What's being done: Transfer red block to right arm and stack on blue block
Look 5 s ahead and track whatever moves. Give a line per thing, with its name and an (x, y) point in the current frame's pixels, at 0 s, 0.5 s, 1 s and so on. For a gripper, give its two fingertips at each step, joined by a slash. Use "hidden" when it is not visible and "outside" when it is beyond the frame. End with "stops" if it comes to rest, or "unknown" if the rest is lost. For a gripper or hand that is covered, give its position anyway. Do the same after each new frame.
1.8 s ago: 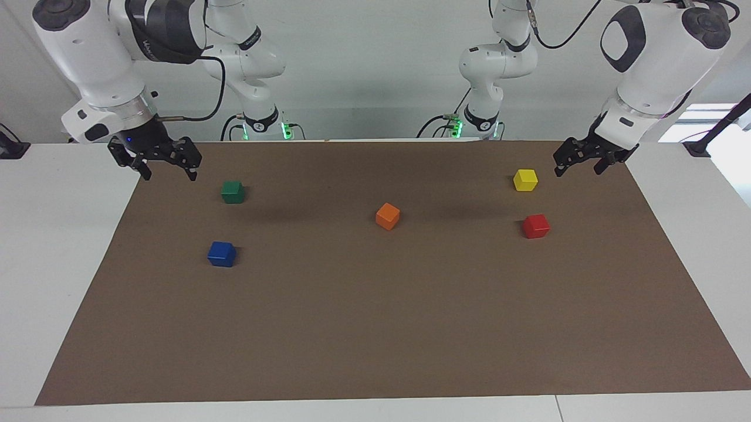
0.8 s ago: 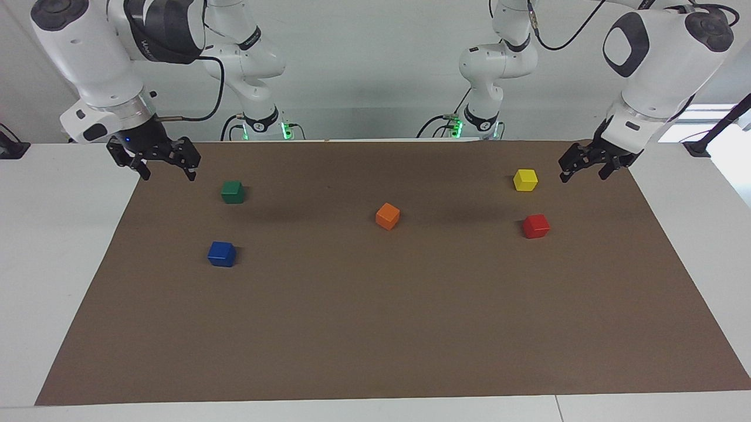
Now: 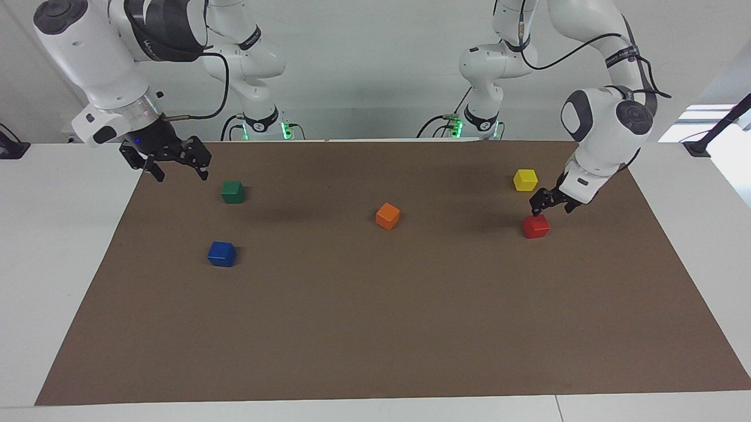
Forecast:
red block: (536, 226) (536, 226) (536, 226) (536, 226) (537, 227) (539, 217) (496, 183) (452, 156) (408, 159) (379, 156) (380, 160)
robot's left gripper: (536, 215)/(566, 211) (530, 222)/(559, 219) (524, 224)/(553, 220) (522, 228)/(550, 224) (525, 231)/(542, 228) (526, 221)/(539, 213) (500, 184)/(502, 170) (452, 168)/(449, 151) (402, 171)/(397, 154) (378, 168)/(372, 152) (378, 172)/(372, 156)
robot's right gripper: (164, 178)/(204, 177) (204, 184)/(238, 175) (262, 187)/(278, 168) (293, 193)/(296, 173) (309, 193)/(301, 171) (333, 187)/(319, 163) (353, 177)/(334, 153) (368, 173)/(349, 151) (373, 174)/(355, 155) (381, 172)/(364, 153) (386, 174)/(370, 155)

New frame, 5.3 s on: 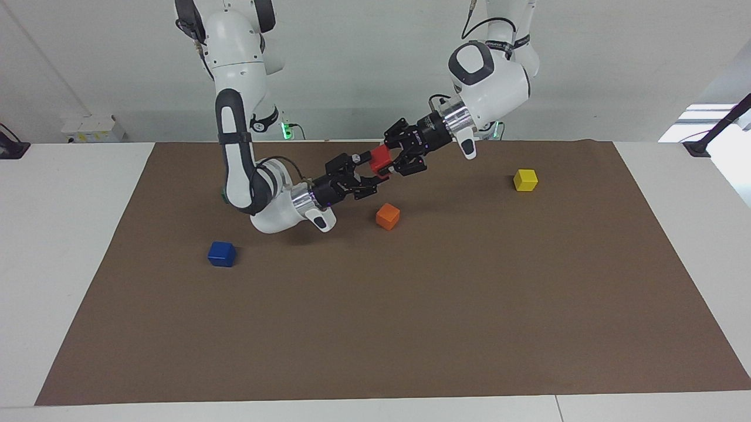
red block: (380, 161) (380, 162) (383, 165) (386, 170) (390, 177) (397, 190) (380, 205) (320, 229) (252, 227) (214, 222) (208, 239)
robot's left gripper: (379, 172)/(373, 156) (379, 173)/(372, 157) (382, 176)/(375, 160) (384, 179)/(376, 158) (406, 186)/(392, 155) (459, 192)/(448, 163) (488, 188)/(495, 170) (524, 187)/(551, 182) (549, 185)/(582, 182) (563, 179)/(598, 176) (562, 180)/(600, 178)
robot's right gripper: (388, 173)/(372, 155) (394, 175)/(381, 158) (393, 172)/(384, 161) (395, 177)/(387, 166) (399, 190)/(393, 178) (402, 201)/(398, 190) (377, 227)/(385, 219) (312, 241)/(328, 238) (239, 227)/(260, 227) (199, 221)/(220, 224) (198, 243)/(218, 246)

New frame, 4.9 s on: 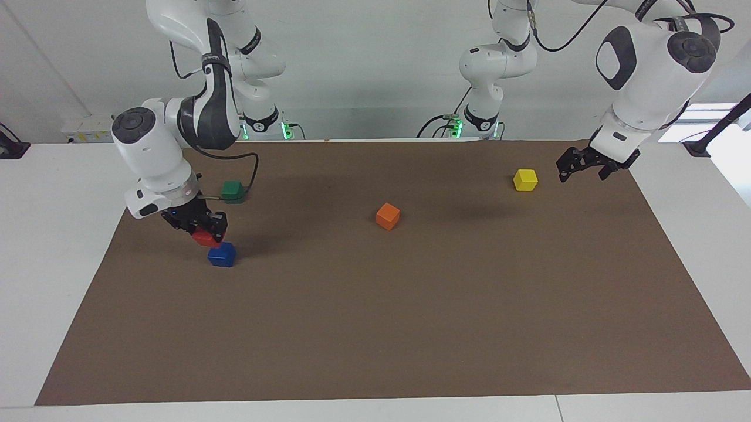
red block: (208, 234) (210, 250) (211, 248) stops
robot's right gripper: (198, 237)/(218, 240) (200, 252)/(220, 255) (203, 251)/(223, 253) (204, 250)/(224, 252) (205, 249)/(225, 251) (204, 248)/(224, 250) (203, 248)/(223, 250) (196, 246)/(229, 249) (191, 239)/(226, 242) (179, 190)/(218, 192) (160, 154)/(200, 153)

